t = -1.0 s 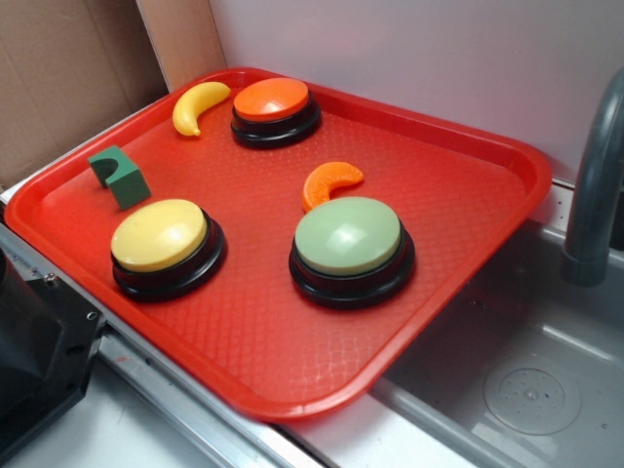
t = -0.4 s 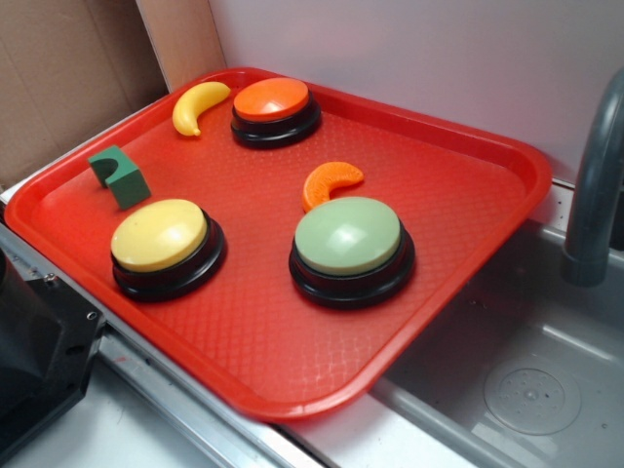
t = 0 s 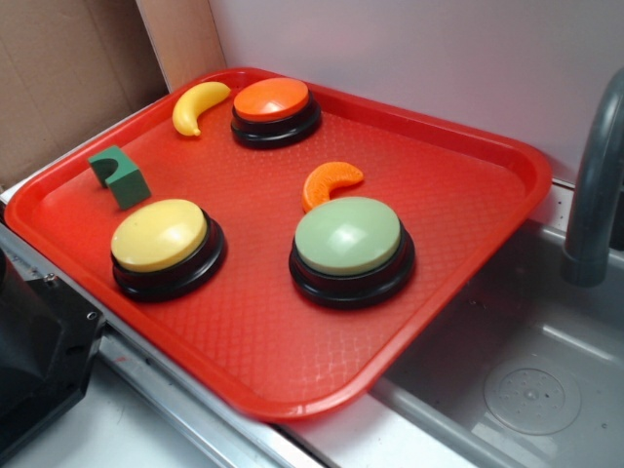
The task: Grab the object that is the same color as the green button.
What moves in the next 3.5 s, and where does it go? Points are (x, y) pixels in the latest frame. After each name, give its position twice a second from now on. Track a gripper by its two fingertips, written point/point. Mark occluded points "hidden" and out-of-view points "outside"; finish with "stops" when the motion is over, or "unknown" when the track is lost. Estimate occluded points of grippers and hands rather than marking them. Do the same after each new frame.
green arch block: (119, 177) (119, 177) (119, 177) (119, 177) (119, 177) (118, 169) (116, 124) (149, 47)
robot's right gripper: outside (55, 48)/(143, 36) (46, 134)/(126, 125) (80, 164)/(150, 153) (95, 180)/(161, 169) (109, 193)/(159, 184) (135, 136)/(166, 142) (177, 47)/(201, 58)

